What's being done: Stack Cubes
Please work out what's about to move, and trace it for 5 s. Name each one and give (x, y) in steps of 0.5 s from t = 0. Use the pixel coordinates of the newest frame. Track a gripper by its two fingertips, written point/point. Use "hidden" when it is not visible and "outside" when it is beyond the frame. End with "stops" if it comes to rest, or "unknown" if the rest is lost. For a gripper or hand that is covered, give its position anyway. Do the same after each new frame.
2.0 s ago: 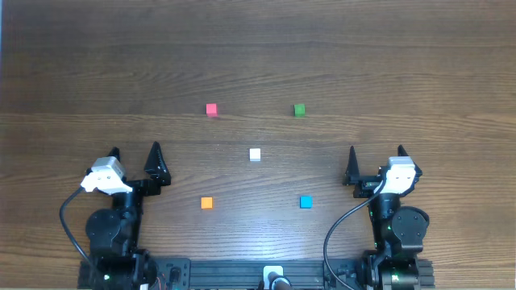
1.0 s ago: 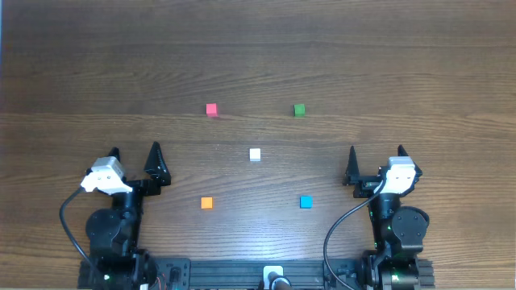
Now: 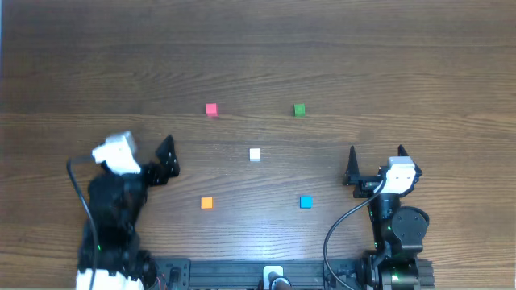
robot's left gripper: (133, 142)/(170, 137) (173, 93)/(212, 88) (202, 116)/(233, 112) (203, 113)/(228, 110) (208, 114)/(221, 112) (208, 119)/(216, 118) (254, 136)/(263, 135) (253, 151)/(261, 150) stops

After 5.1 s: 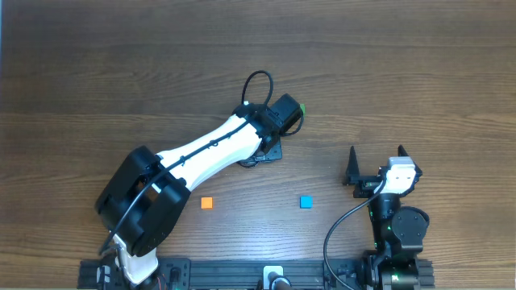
robot's left gripper: (254, 154)/(263, 153) (254, 155)/(262, 154) (252, 155)/(260, 154) (251, 155)/(261, 154) (238, 155)/(275, 152) (218, 160)/(260, 155) (189, 207)/(225, 203) (199, 203)/(229, 199) (201, 202)/(225, 199) (204, 203)/(223, 200) (209, 202)/(220, 201)

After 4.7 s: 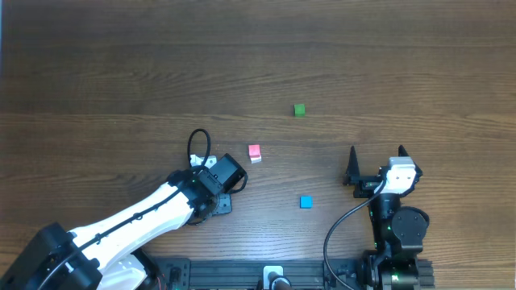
robot's left gripper: (206, 203)/(222, 200) (210, 202)/(219, 201) (213, 201)/(221, 200) (226, 179)/(235, 177) (239, 149)/(248, 147) (251, 143)/(260, 142) (251, 146)/(260, 145) stops

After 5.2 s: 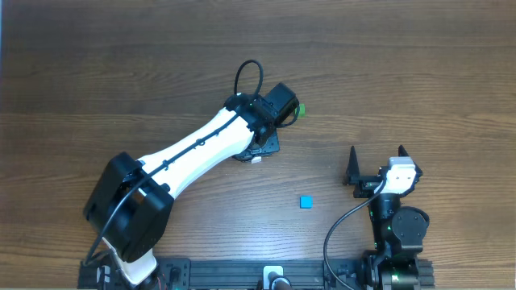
robot's left gripper: (251, 148)/(260, 147) (250, 149)/(261, 147) (239, 148)/(276, 142) (189, 81)/(232, 64) (81, 102)/(127, 92) (113, 130)/(159, 134) (114, 135)/(160, 139) (129, 144)/(170, 148) stops

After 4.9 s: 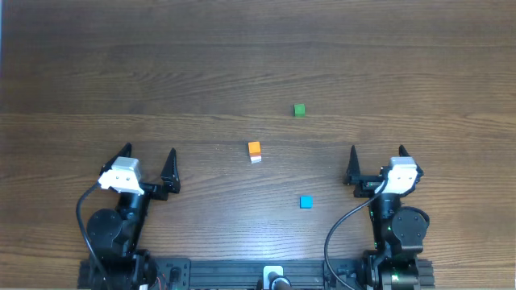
robot's right gripper: (355, 147)/(399, 148) (356, 141)/(403, 137) (336, 87)/(385, 76) (278, 80)/(317, 76) (278, 107)/(313, 108) (287, 110)/(312, 109) (294, 112)/(306, 111) (297, 111)/(303, 111) (288, 109)/(294, 108) (253, 132)/(260, 131) (251, 146)/(257, 146)

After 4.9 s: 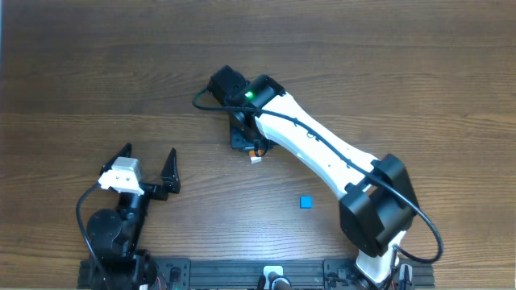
robot's right gripper: (251, 142)/(258, 142) (248, 147)/(255, 146) (248, 145)/(255, 144) (250, 144)/(256, 144) (246, 145)/(260, 144) (235, 148)/(273, 145) (256, 177)/(298, 171) (285, 204)/(323, 206) (285, 201)/(322, 203) (290, 200)/(319, 200) (299, 199)/(311, 199)

